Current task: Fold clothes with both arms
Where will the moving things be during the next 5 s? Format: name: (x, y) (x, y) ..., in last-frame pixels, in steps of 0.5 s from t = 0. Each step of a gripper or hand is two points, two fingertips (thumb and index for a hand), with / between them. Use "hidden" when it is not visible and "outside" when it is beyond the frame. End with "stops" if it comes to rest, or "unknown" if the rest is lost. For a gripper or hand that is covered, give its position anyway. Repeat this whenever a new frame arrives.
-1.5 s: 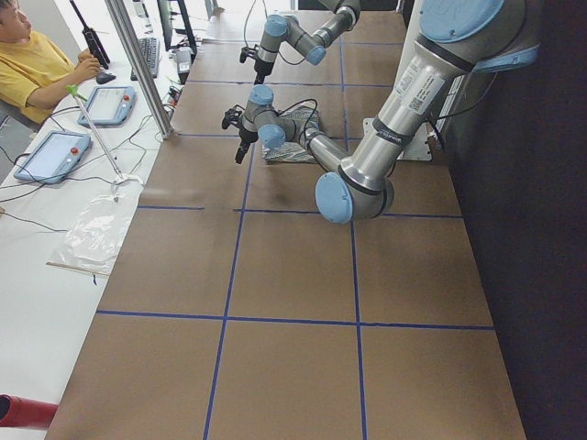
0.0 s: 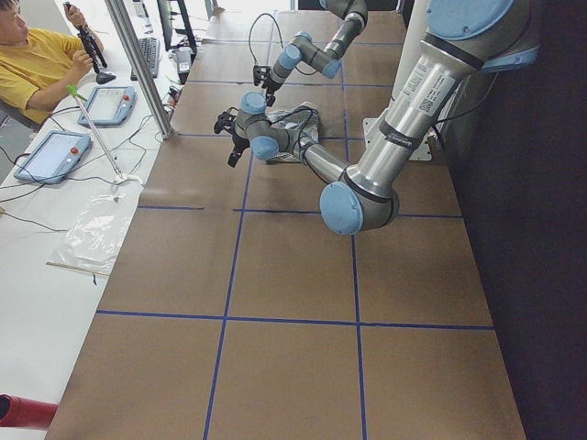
human hand on the right: (70, 12)/(72, 5) (73, 9)/(77, 4) (76, 6)/(83, 3) stops
robot's left gripper: (233, 166)/(243, 150) (233, 165)/(243, 149) (235, 160)/(245, 144) (236, 159)/(246, 143) (236, 159)/(246, 143) (236, 160)/(246, 143) (237, 160)/(247, 143) (239, 157)/(250, 140) (222, 182)/(239, 168) (218, 258)/(238, 238) (239, 327)/(251, 296)
robot's right gripper: (265, 106)/(263, 90) (262, 105)/(261, 91) (276, 97)/(276, 85) (298, 109)/(300, 98) (304, 115)/(306, 103) (306, 120)/(307, 108) (304, 118)/(305, 106) (283, 87)/(284, 76) (276, 42)/(273, 32) (290, 14)/(288, 6) (298, 11)/(299, 3)

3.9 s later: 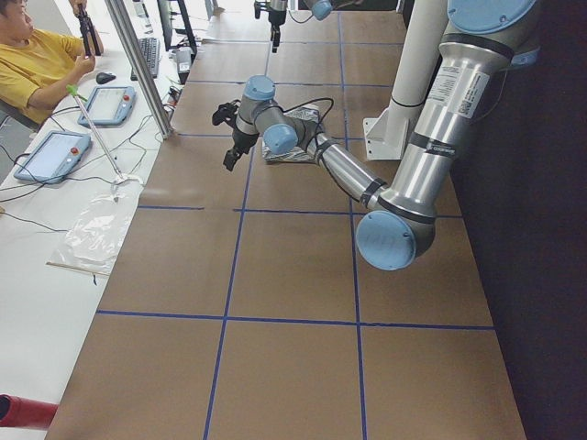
robot's left gripper: (229, 171)/(244, 156) (215, 236)/(236, 219) (230, 317)/(244, 288) (258, 333)/(266, 300) (252, 326)/(262, 294) (254, 331)/(264, 299) (257, 333)/(267, 301) (261, 326)/(270, 294) stops
robot's right gripper: (275, 53)/(273, 42) (287, 18)/(284, 9) (296, 11)/(296, 2) (302, 13)/(303, 5) stops

